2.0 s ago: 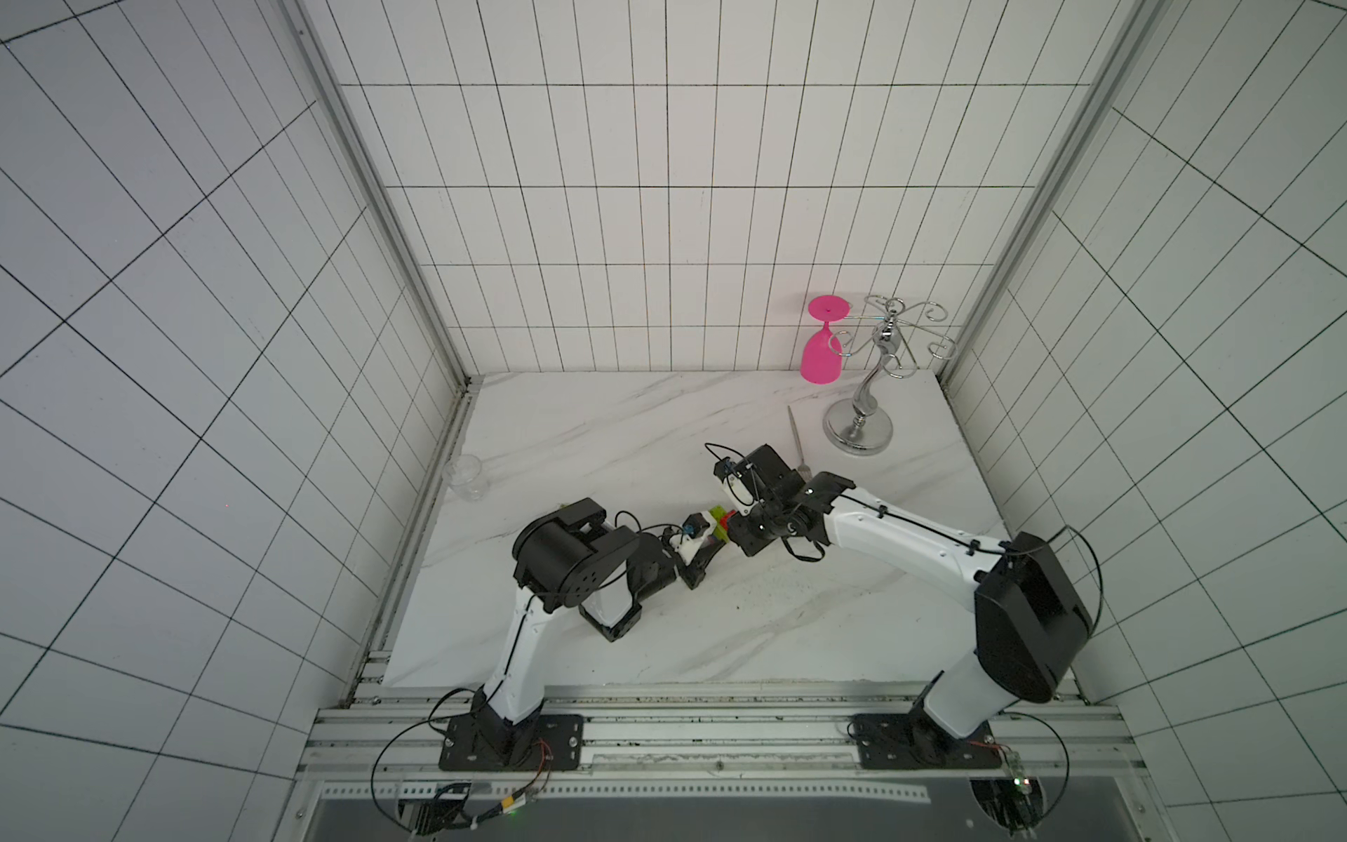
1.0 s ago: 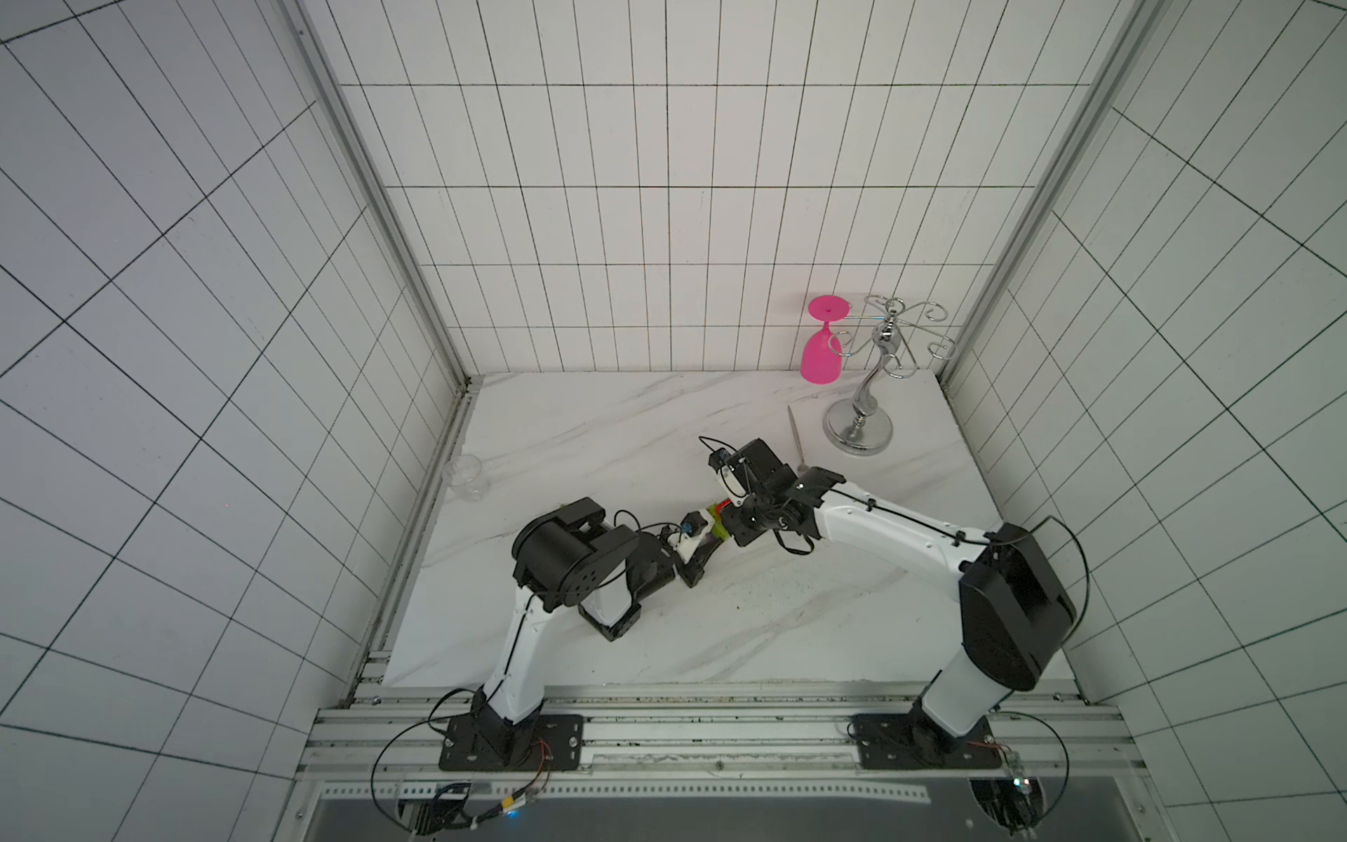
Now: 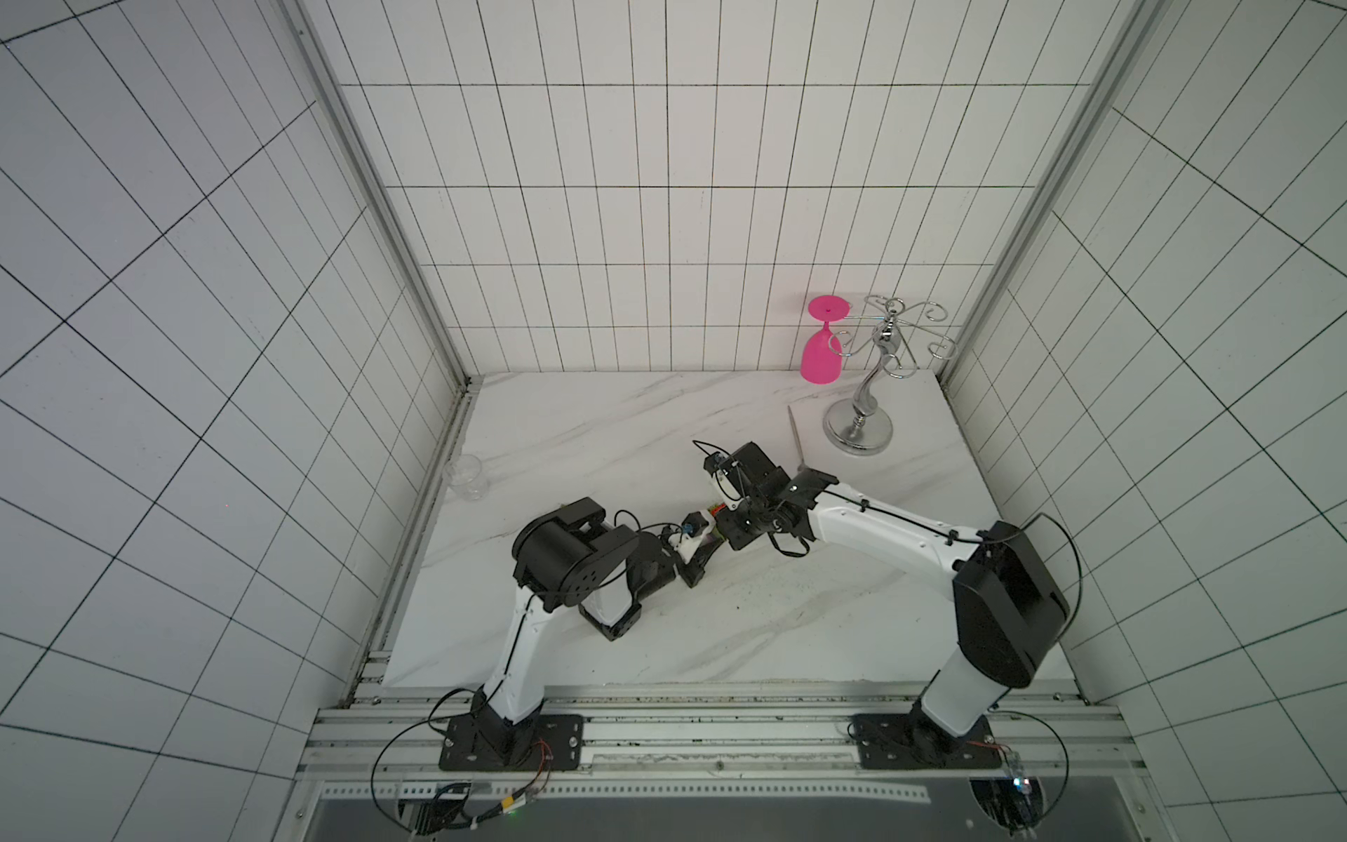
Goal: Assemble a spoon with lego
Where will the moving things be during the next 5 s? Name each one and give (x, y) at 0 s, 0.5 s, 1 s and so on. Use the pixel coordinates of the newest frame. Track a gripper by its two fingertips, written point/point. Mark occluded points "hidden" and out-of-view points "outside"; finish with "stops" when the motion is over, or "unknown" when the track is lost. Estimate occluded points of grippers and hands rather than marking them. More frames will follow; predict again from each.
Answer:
red lego brick: (724, 518) (724, 516) (725, 517) (727, 518) (728, 520) (726, 516) (728, 518) (722, 522) (638, 495) (574, 503) (563, 519)
long lime lego brick: (716, 524) (716, 522) (717, 523) (718, 525) (720, 526) (718, 522) (720, 524) (714, 526) (631, 501) (570, 511) (559, 526)
robot's left gripper: (714, 527)/(724, 538) (714, 526)/(724, 538) (714, 526)/(723, 538) (718, 530)/(728, 542) (719, 531)/(728, 543) (715, 526)/(725, 538) (716, 526)/(726, 538) (706, 527)/(716, 538) (629, 492)/(645, 498) (564, 514)/(581, 515) (566, 535)/(582, 536)
robot's right gripper: (720, 530)/(734, 521) (721, 529)/(735, 520) (724, 530)/(738, 522) (730, 535)/(745, 527) (730, 537)/(744, 529) (725, 531)/(740, 523) (737, 545)/(765, 531) (768, 509)/(803, 496) (725, 500)/(756, 490) (645, 517)/(669, 504) (596, 538)/(615, 523)

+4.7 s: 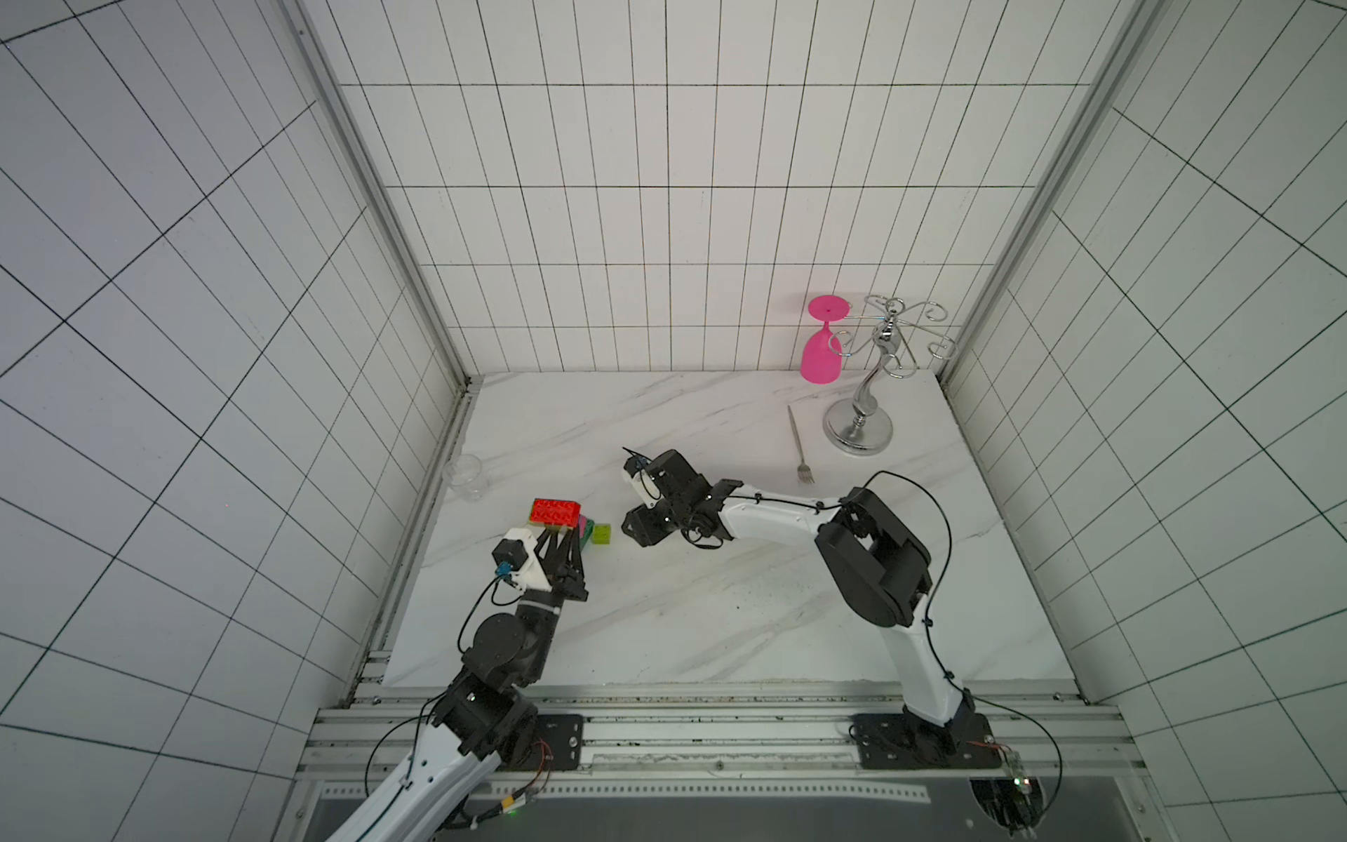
red lego brick: (556, 512) (566, 522) (572, 523) (608, 528) (650, 532) (650, 530) (648, 530) (652, 532) (656, 534) (691, 544) (737, 557)
long lime lego brick: (553, 520) (562, 528) (568, 529) (603, 534) (643, 539) (643, 537) (642, 537) (645, 538) (648, 539) (681, 547) (727, 559)
small lime lego brick: (600, 533) (600, 533) (635, 532) (691, 536) (730, 547) (732, 547) (732, 547) (736, 542) (740, 536) (744, 524) (748, 509)
robot's left gripper: (559, 523)/(576, 524) (567, 536)/(584, 537) (570, 536)/(587, 537) (596, 541)/(612, 545) (637, 546)/(651, 554) (637, 542)/(651, 550) (635, 540)/(650, 549) (635, 540)/(649, 548) (636, 541)/(650, 550) (697, 550)/(707, 564) (725, 559)/(731, 574)
robot's right gripper: (623, 529)/(643, 516) (592, 532)/(609, 519) (628, 533)/(643, 524) (700, 528)/(716, 521) (736, 540)/(762, 531) (734, 517)/(761, 523) (730, 534)/(758, 541) (729, 542)/(750, 547) (731, 542)/(748, 545) (778, 472)/(796, 474) (749, 494)/(764, 492)

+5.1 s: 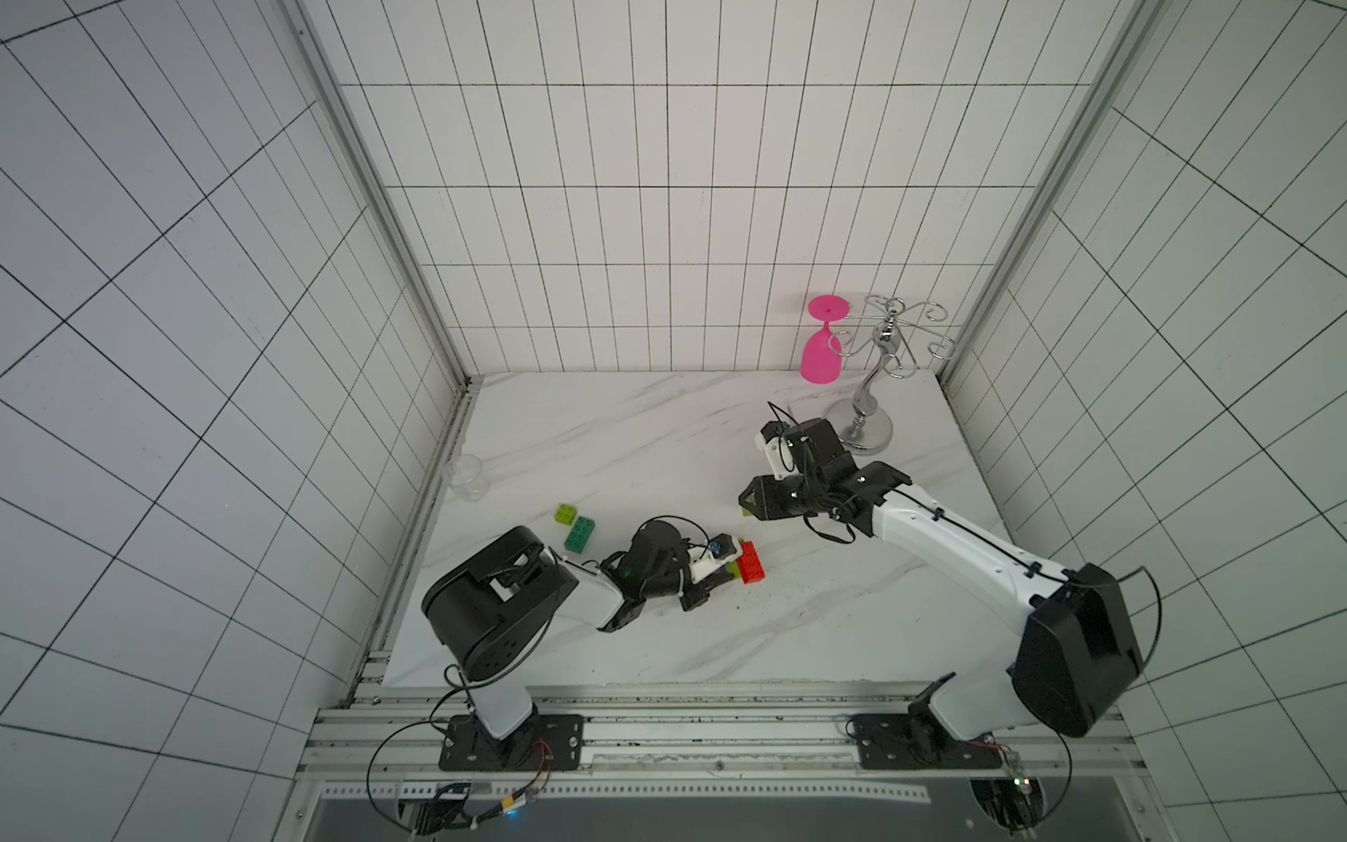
robot's right gripper: (741, 500)/(756, 499) (733, 520)/(748, 518) (735, 525)/(750, 521) (736, 527)/(751, 524) stops

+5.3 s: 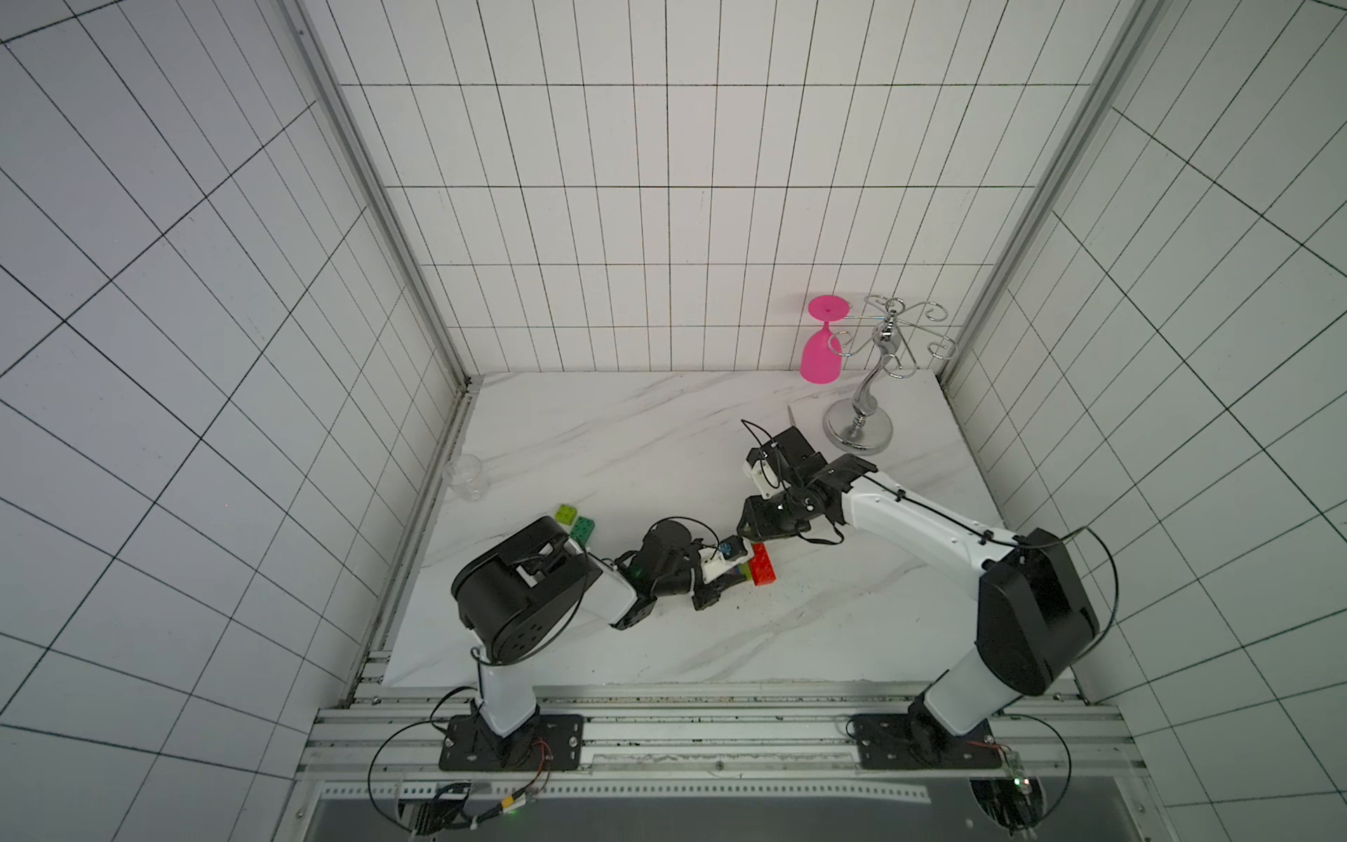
red lego brick: (762, 562) (760, 562) (760, 562) (756, 557) (754, 554) (755, 557) (759, 554) (760, 550) (760, 551) (750, 547) (734, 539)
long lime lego brick: (751, 564) (749, 564) (749, 564) (744, 561) (743, 558) (745, 560) (747, 557) (748, 554) (749, 554) (740, 549) (723, 541)
small lime lego brick: hidden hidden hidden hidden hidden hidden hidden hidden (747, 524) (735, 520) (716, 514)
robot's right gripper: (739, 534)/(754, 532) (734, 535)/(749, 533) (735, 537)/(750, 535) (730, 535)/(744, 534) (728, 536)/(742, 535) (730, 532)/(746, 531) (736, 528)/(767, 525) (756, 532)/(774, 530) (754, 545)/(761, 544) (749, 543)/(759, 542) (756, 484)/(775, 482)

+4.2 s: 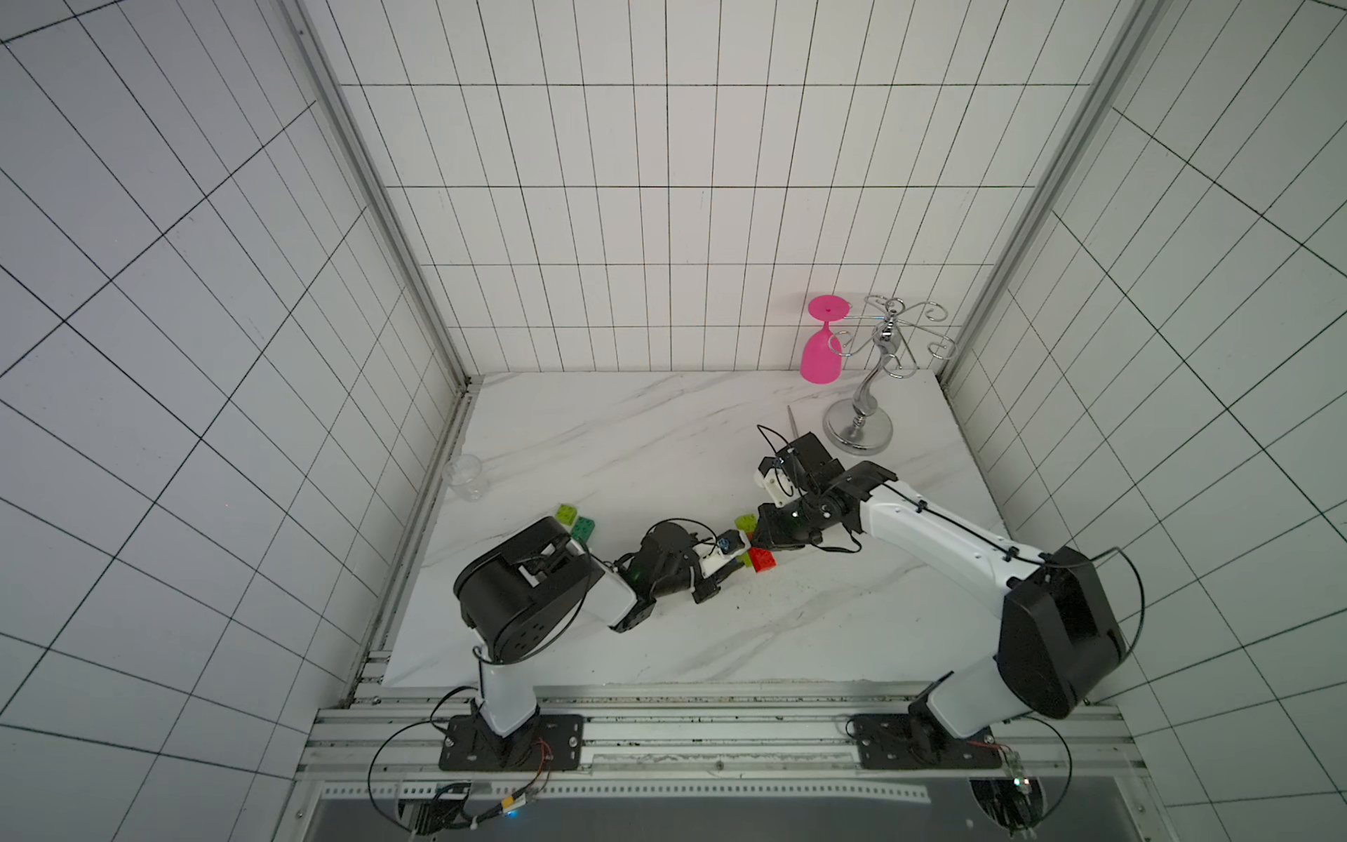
red lego brick: (760, 552) (743, 544) (719, 534) (599, 504) (546, 512) (560, 522) (567, 521) (591, 515) (596, 514) (594, 516) (609, 519)
long lime lego brick: (749, 554) (733, 546) (709, 537) (588, 513) (541, 520) (552, 528) (558, 527) (581, 523) (587, 522) (586, 523) (599, 525)
small lime lego brick: (747, 524) (728, 518) (699, 510) (565, 490) (513, 501) (528, 509) (533, 508) (559, 502) (566, 501) (565, 502) (581, 504)
dark green lego brick: (579, 535) (579, 535) (579, 535) hidden (579, 535) (580, 535) (596, 536) (662, 535) (674, 536) (676, 535) (699, 525)
pink lego brick: hidden hidden hidden hidden (574, 538) (581, 549) (587, 549) (606, 544) (612, 541) (611, 544) (622, 545)
robot's left gripper: (735, 550)/(742, 565) (735, 550)/(742, 565) (697, 537)/(708, 550) (591, 518)/(608, 524) (553, 530)/(570, 534) (562, 541)/(579, 546) (563, 541)/(579, 546) (588, 536)/(604, 541) stops
robot's right gripper: (752, 544)/(759, 544) (748, 526)/(765, 525) (748, 474)/(774, 470) (697, 491)/(717, 487) (594, 538)/(609, 530) (560, 530)/(570, 525) (584, 541)/(594, 535) (667, 527)/(684, 519) (677, 528)/(706, 530) (669, 531)/(697, 536) (681, 530)/(697, 531)

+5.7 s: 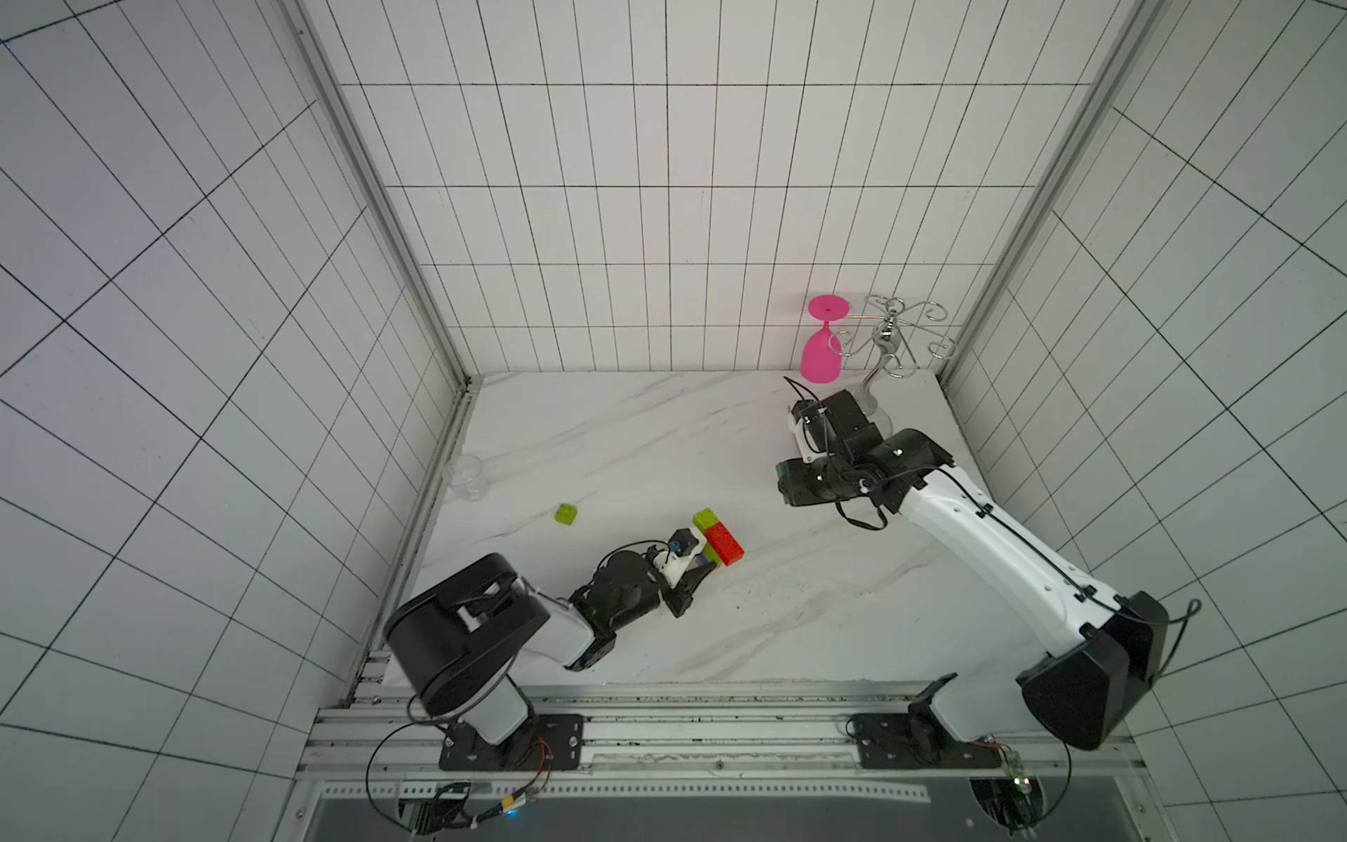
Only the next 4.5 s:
red lego brick: (724, 543) (754, 552) stops
long lime lego brick: (714, 545) (743, 554) stops
small lime lego brick: (705, 520) (741, 526) stops
dark green lego brick: (785, 478) (768, 516) (760, 530) (754, 532) (751, 533) (749, 533) hidden hidden hidden (760, 541)
robot's left gripper: (704, 550)/(714, 563) (738, 553)/(746, 568) stops
robot's right gripper: (783, 487)/(800, 484) (763, 523)/(779, 518) (752, 545)/(768, 538) stops

